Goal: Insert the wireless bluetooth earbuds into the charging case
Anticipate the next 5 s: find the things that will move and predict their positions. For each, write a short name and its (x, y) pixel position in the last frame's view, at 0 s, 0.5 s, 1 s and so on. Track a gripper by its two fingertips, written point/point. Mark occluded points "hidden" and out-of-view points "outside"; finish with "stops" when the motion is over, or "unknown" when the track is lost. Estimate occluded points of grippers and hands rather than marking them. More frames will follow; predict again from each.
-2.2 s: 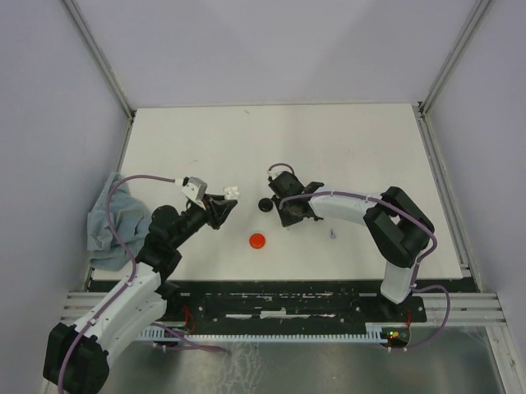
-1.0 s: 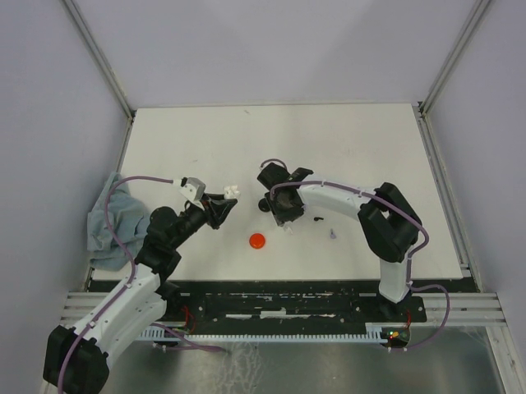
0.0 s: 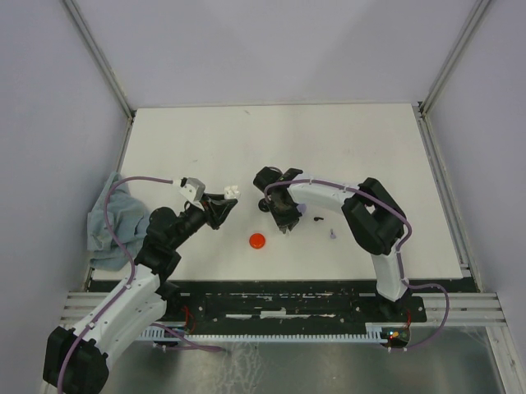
white charging case: (232, 193) (237, 193) (245, 191) (244, 186) (240, 183) stops
white earbud: (288, 230) hidden hidden hidden (244, 179) (242, 180) stops
robot's left gripper: (232, 196)/(236, 199) (237, 196)/(241, 200) (245, 193)/(248, 198) (245, 188)/(248, 194) stops
robot's right gripper: (286, 230)/(289, 229) (284, 211)/(287, 210) (280, 186)/(283, 184) (259, 175)/(262, 172) (246, 178)/(248, 175) (242, 180)/(243, 177) (241, 179)/(243, 176) (241, 178)/(242, 175) (241, 179)/(243, 176) (242, 185)/(245, 179) (247, 185)/(258, 170)

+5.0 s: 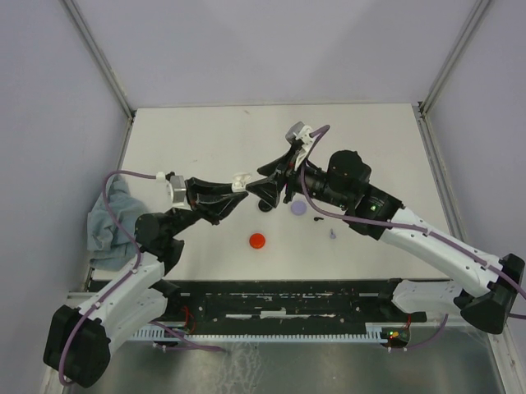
white charging case: (241, 182) (241, 183) (242, 185) (249, 193) (256, 193) (256, 192) (251, 191) (239, 200) (229, 211) stops
white earbud: (241, 182) (241, 183) (245, 185) (252, 193) (258, 194) (259, 194) hidden hidden hidden hidden hidden
robot's left gripper: (244, 185)/(247, 191) (244, 186)/(247, 192) (245, 187)/(248, 193) (250, 195)/(252, 202) (256, 195)/(257, 202) (259, 192)/(260, 198) (252, 192)/(255, 194) (235, 212)/(240, 210) (221, 218)/(231, 210) (209, 222)/(227, 212) (234, 207)/(256, 203)
robot's right gripper: (246, 185)/(257, 170) (244, 186)/(258, 170) (254, 189)/(270, 173) (262, 199)/(273, 176) (252, 212)/(257, 187) (254, 211)/(259, 187) (267, 200)/(280, 178) (292, 209)/(313, 196) (297, 212)/(318, 201) (296, 211)/(317, 201) (301, 208)/(323, 199)

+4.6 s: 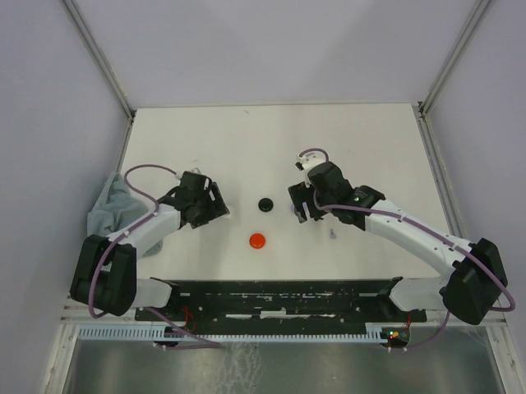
black charging case: (265, 204) (265, 204) hidden hidden hidden hidden (269, 197) (271, 196) (273, 195) (278, 195) (277, 198)
robot's left gripper: (209, 221)/(228, 212) (238, 208)/(260, 205) (251, 209)/(272, 209) (257, 206)/(274, 206) (254, 209)/(268, 210) (256, 192)/(269, 197) (265, 191)/(276, 203) (269, 189)/(279, 202) (266, 187)/(279, 206) (259, 188)/(269, 209) (270, 195)/(273, 212)
robot's right gripper: (297, 211)/(318, 201) (302, 210)/(324, 201) (310, 212)/(333, 204) (310, 212)/(333, 204) (307, 212)/(329, 205) (289, 191)/(308, 184) (274, 192)/(288, 187) (271, 196)/(277, 194) (274, 198)/(277, 196) (282, 195)/(284, 192) (282, 200)/(283, 195)

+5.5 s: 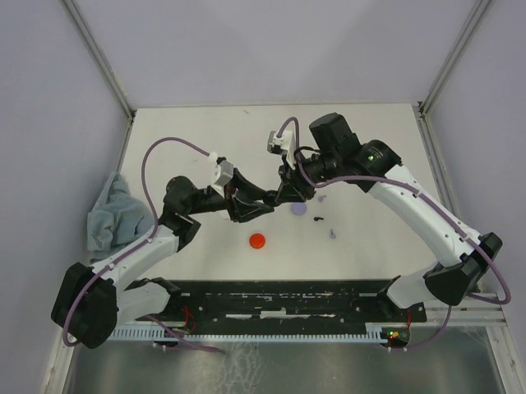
black charging case: (271, 198) (272, 197) (271, 199) (270, 200) (268, 201) (264, 199) (256, 194) (247, 190) stops
robot's left gripper: (273, 196)/(274, 208) (273, 198)/(274, 206) (275, 200)/(276, 207) (273, 202)/(274, 208) (272, 203)/(273, 209) (269, 207)/(270, 214) (260, 201)/(263, 207) (247, 194)/(251, 199) stops
robot's right gripper: (276, 199)/(277, 194) (278, 198)/(279, 193) (276, 200)/(277, 196) (274, 203)/(276, 193) (274, 201)/(277, 187) (275, 195)/(280, 180) (293, 197)/(303, 184) (310, 214)/(322, 205) (313, 220)/(321, 213) (316, 222)/(320, 217) (316, 220)/(318, 218)

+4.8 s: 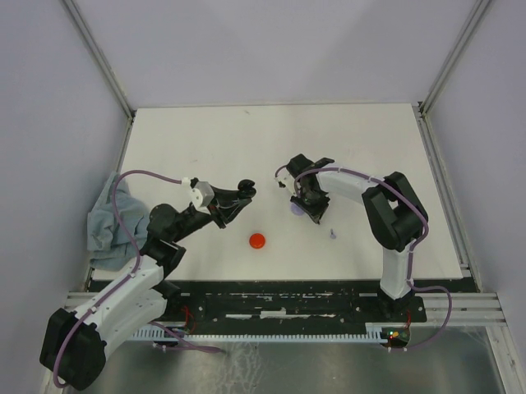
black charging case: (247, 189) (247, 188) (247, 190) (252, 188) (256, 186) (257, 184) stops
robot's left gripper: (247, 192)/(250, 197) (247, 191)/(250, 197) (248, 192)/(252, 198) (253, 195)/(256, 201) (259, 189)/(262, 196) (258, 185)/(262, 191) (259, 185)/(262, 192) (258, 185)/(262, 190) stops
robot's right gripper: (317, 220)/(319, 218) (314, 209)/(316, 208) (296, 190)/(298, 189) (282, 174)/(285, 172) (261, 182)/(263, 180) (257, 185)/(259, 183) (257, 182)/(259, 181) (257, 183)/(259, 181) (256, 185)/(258, 183) (250, 188)/(257, 182) (246, 188)/(263, 176)

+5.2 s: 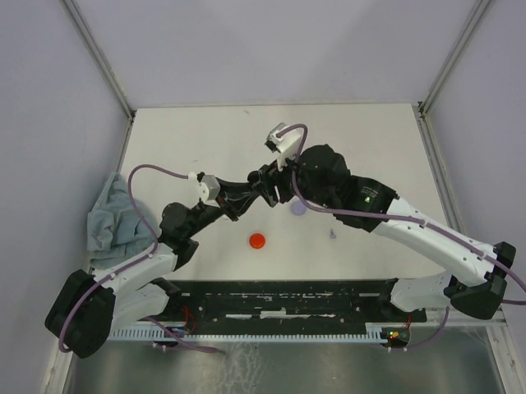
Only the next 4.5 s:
black charging case: (256, 181) (260, 185) (260, 185) (259, 186) (259, 186) (259, 186) (259, 186) (243, 185) (235, 184) (234, 184)
robot's left gripper: (258, 184)/(262, 189) (263, 189)/(266, 195) (264, 190)/(266, 196) (264, 190)/(266, 196) (264, 190)/(267, 196) (264, 190)/(267, 196) (262, 191)/(265, 196) (240, 187)/(245, 190) (233, 190)/(238, 194) (234, 188)/(239, 192)
robot's right gripper: (254, 185)/(269, 171) (264, 198)/(273, 186) (259, 197)/(268, 186) (254, 201)/(262, 192) (246, 200)/(254, 192) (248, 194)/(257, 185) (263, 190)/(274, 180) (292, 181)/(305, 174) (307, 188)/(317, 181) (300, 191)/(311, 185)

